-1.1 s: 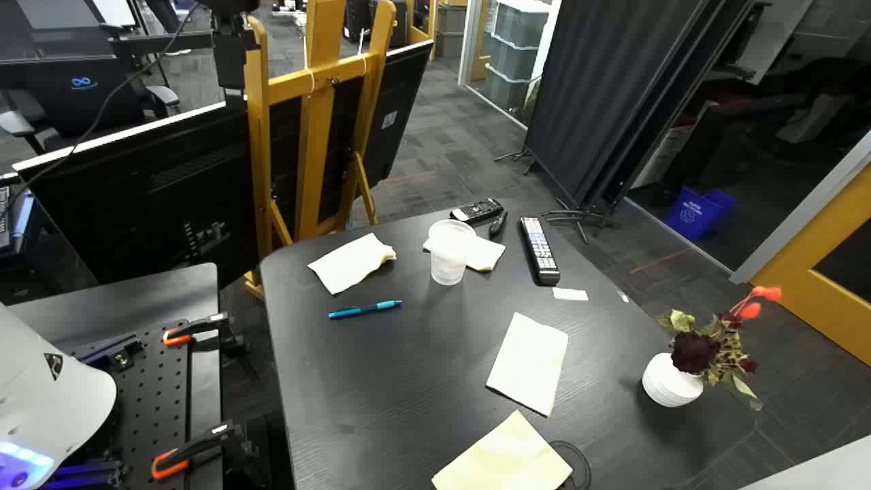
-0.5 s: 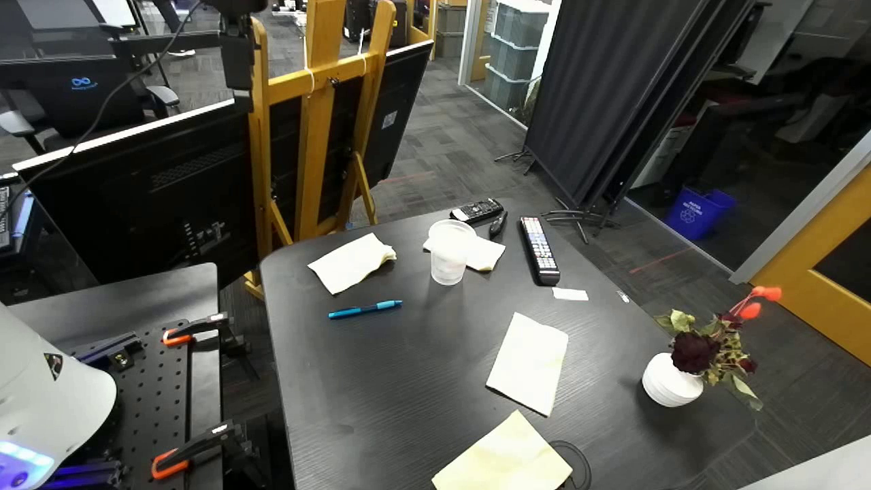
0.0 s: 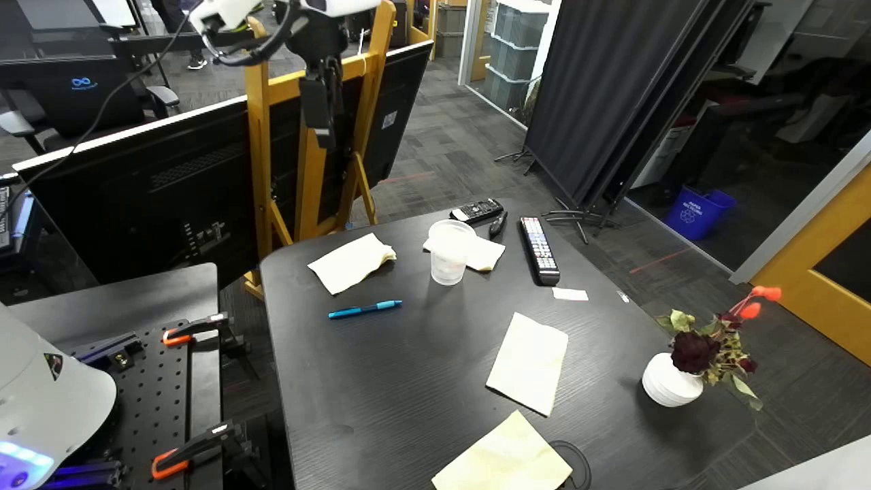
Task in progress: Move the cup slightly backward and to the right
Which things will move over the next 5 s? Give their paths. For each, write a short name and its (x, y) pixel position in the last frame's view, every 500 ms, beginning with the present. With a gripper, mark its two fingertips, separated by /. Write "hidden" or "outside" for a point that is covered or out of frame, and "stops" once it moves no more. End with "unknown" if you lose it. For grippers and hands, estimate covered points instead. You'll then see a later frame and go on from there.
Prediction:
clear plastic cup: (450, 252) (450, 252) (450, 252) (450, 252) (450, 252) (450, 252) (450, 251) (448, 248) (442, 250) (408, 299) (399, 326)
gripper: (328, 143)/(335, 110) (381, 193)/(391, 161) (416, 228)/(428, 198) (439, 249)/(450, 220) (444, 260)/(455, 232) (439, 271)/(449, 248) (441, 267)/(444, 260) (443, 257)/(443, 256) (435, 257)/(436, 256) (388, 308)/(389, 307) (366, 355)/(368, 353)

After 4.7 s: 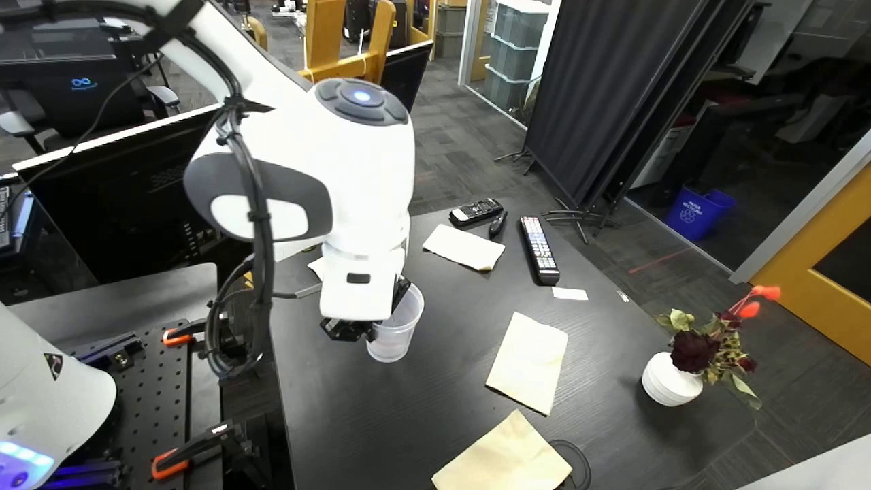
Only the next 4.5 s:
clear plastic cup: (392, 321) (404, 330) (417, 338) (434, 342) (446, 341) (451, 341) (455, 340) (453, 342) stops
gripper: (371, 336)/(373, 334) (373, 359)/(375, 357) (387, 356)/(389, 355) (412, 355)/(414, 354) (420, 357)/(422, 355) (427, 355)/(429, 354) (432, 348)/(434, 348) (426, 353)/(443, 346) (409, 347)/(455, 329) (364, 304)/(426, 285)

